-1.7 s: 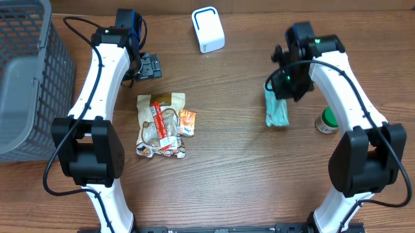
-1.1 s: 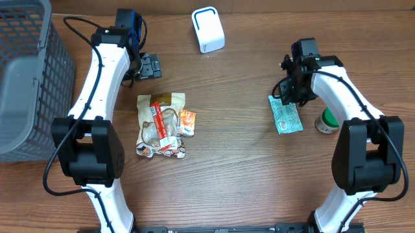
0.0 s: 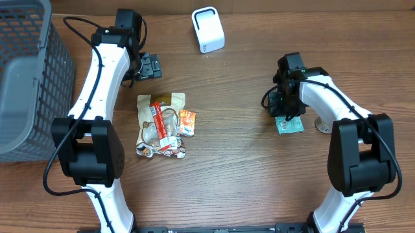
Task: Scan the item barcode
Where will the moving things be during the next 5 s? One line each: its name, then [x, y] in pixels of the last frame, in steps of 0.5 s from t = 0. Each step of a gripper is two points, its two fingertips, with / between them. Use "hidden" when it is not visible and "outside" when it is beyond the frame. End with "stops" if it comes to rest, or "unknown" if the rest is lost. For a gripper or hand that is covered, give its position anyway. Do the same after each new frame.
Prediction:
teal packet: [288, 115] [293, 115] [297, 115] stops
small orange packet: [187, 123] [187, 123] [187, 123] [187, 123] hidden hidden hidden hidden [203, 112] [204, 117] [205, 119]
robot's right gripper: [273, 112]/[284, 111] [286, 113]/[297, 112] [266, 109]/[277, 108] [196, 108]/[204, 107] [174, 115]/[185, 113] [179, 118]/[189, 116] [184, 120]/[187, 119] [189, 119]/[189, 119] [207, 100]/[207, 100] [205, 112]/[205, 112] [208, 112]/[209, 112]

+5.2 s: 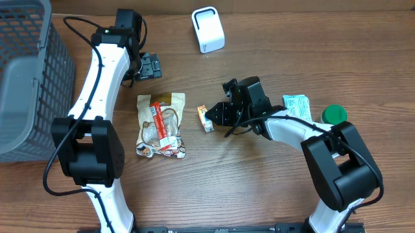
robot's right gripper: [207, 113]/[212, 113] [209, 106]/[222, 106] [199, 109]/[217, 104] [201, 117]/[218, 111] [204, 119]/[215, 114] [200, 109]/[212, 105] [200, 109]/[218, 102] [220, 97]/[240, 95] [231, 109]/[231, 109] [228, 111]/[228, 111] [226, 112]/[226, 112]

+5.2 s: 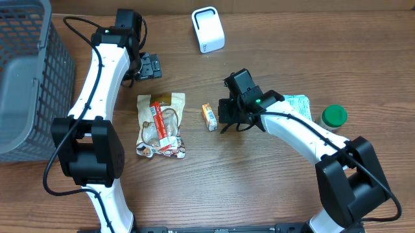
small orange packet: [209, 117] [209, 117] [209, 117] [194, 124] [194, 124] [193, 124] [193, 124] [192, 124] [199, 122] [205, 118] [211, 108]
robot's right gripper: [223, 112]/[223, 112] [221, 113]/[221, 113] [215, 116]/[215, 116] [206, 120]/[207, 120] [202, 118]/[208, 117] [202, 122]/[207, 121] [199, 120]/[206, 119] [199, 120]/[206, 118] [199, 124]/[200, 124] [215, 111]/[215, 111] [220, 106]/[220, 106]

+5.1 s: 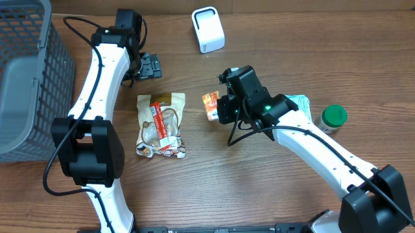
small orange packet: [212, 106] hidden hidden hidden hidden [204, 10] [208, 14] [214, 15] [242, 19] [273, 42] [292, 90]
robot's right gripper: [221, 105]/[221, 105] [225, 80]/[225, 80] [231, 37]/[231, 37] [222, 4]/[222, 4] [218, 13]/[218, 12] [210, 14]/[210, 14] [217, 19]/[217, 19] [220, 17]/[220, 17] [242, 18]/[242, 18] [294, 89]/[294, 89] [302, 106]/[311, 106]

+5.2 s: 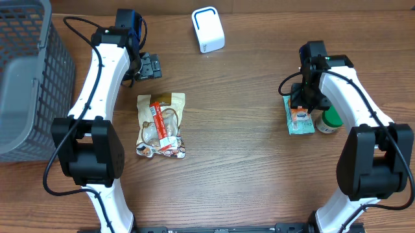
red stick sachet: [160, 126] [160, 126] [160, 126] [159, 125] [158, 124] [186, 116] [211, 115] [212, 106] [211, 89] [208, 83] [208, 80]
robot's left gripper: [124, 78]/[155, 73] [124, 78]/[155, 73] [124, 78]/[155, 73] [124, 78]/[155, 73] [124, 78]/[155, 73] [124, 78]/[155, 73] [124, 77]/[155, 72] [168, 79]/[191, 76] [197, 73]/[206, 71] [208, 72]/[211, 70] [209, 64]/[212, 62]
robot's right gripper: [296, 105]/[314, 105] [258, 99]/[269, 101] [179, 120]/[189, 116] [161, 136]/[172, 130] [169, 135]/[169, 135] [194, 125]/[194, 125] [216, 123]/[216, 123] [217, 121]/[217, 121] [212, 105]/[212, 105] [211, 100]/[211, 100] [213, 98]/[213, 98]

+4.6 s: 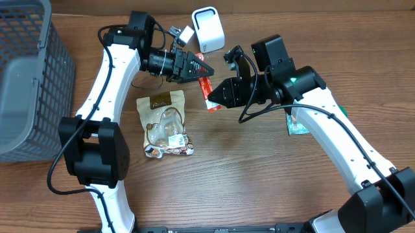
robot's left gripper: [208, 72]/[211, 70] [209, 63]/[212, 62] [210, 62]/[210, 62] [209, 58]/[209, 58] stops
robot's right gripper: [211, 98]/[211, 98] [213, 98]/[213, 98] [209, 95]/[219, 94] [217, 94]/[222, 91] [211, 100]/[214, 97] [207, 103]/[209, 100] [207, 100]/[211, 96] [206, 102]/[209, 98] [204, 101]/[205, 98] [198, 102]/[200, 100] [199, 100]/[199, 100]

